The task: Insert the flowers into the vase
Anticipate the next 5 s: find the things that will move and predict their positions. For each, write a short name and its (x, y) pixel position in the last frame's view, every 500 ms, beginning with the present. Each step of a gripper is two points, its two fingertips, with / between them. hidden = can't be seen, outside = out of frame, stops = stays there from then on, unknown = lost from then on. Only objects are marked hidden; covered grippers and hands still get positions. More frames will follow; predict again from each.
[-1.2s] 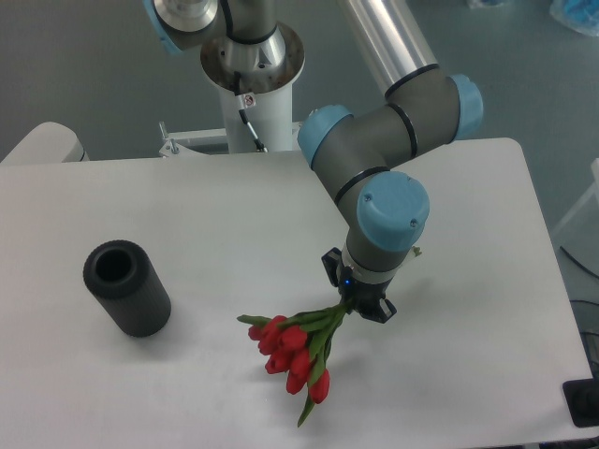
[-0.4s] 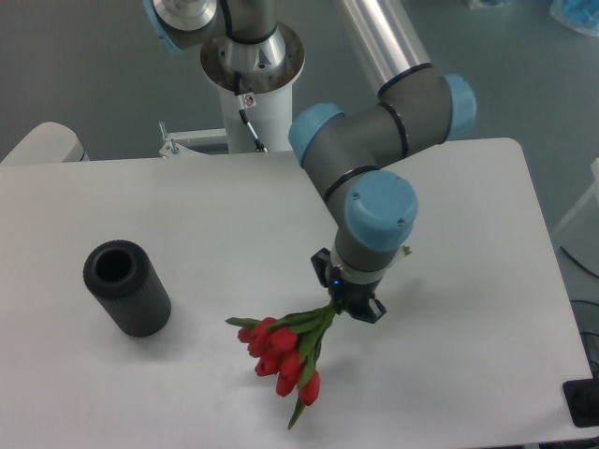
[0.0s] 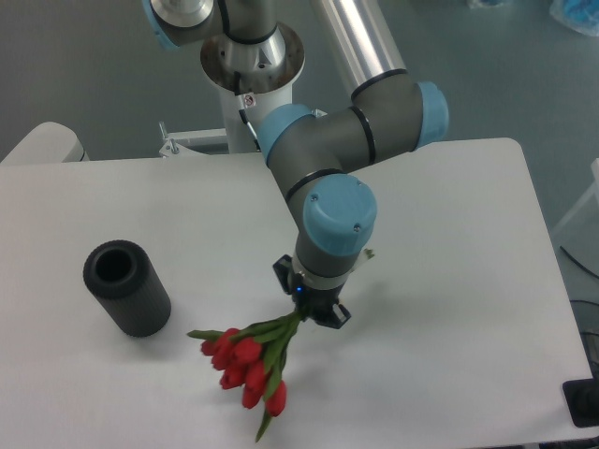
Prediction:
red tulip bouquet: (263, 352) (218, 362) (159, 368) (109, 347) (88, 275) (71, 231) (48, 225) (38, 234) (48, 235) (61, 244) (75, 255)
gripper: (304, 312)/(303, 310) (270, 319)/(269, 318) (204, 326)/(203, 324) (157, 313)/(156, 312) (128, 273)/(127, 272) (106, 242)/(104, 240) (82, 238)/(80, 235) (72, 250)/(70, 247) (82, 252)/(80, 248) (92, 257)/(89, 249) (101, 267)/(96, 253)

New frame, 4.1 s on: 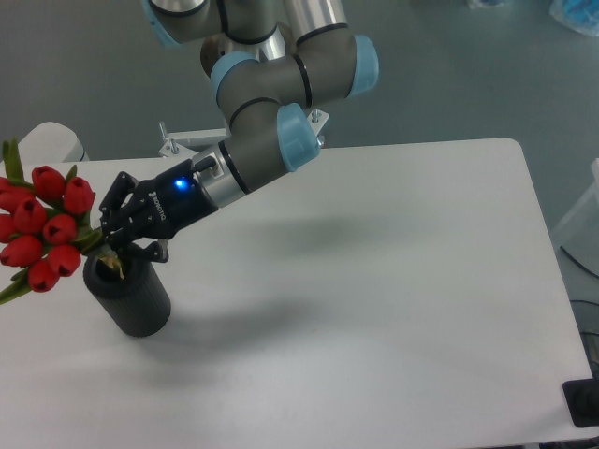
red tulip bouquet: (51, 235) (64, 246) (78, 258) (92, 269) stops
gripper: (85, 251)/(83, 247) (94, 261)/(90, 251) (102, 269)/(97, 254) (128, 288)/(110, 241) (169, 296)/(143, 244) (250, 306)/(213, 258) (322, 329)/(279, 287) (356, 331)/(314, 293) (365, 347)/(326, 307) (361, 353)/(328, 310) (353, 354)/(322, 310)

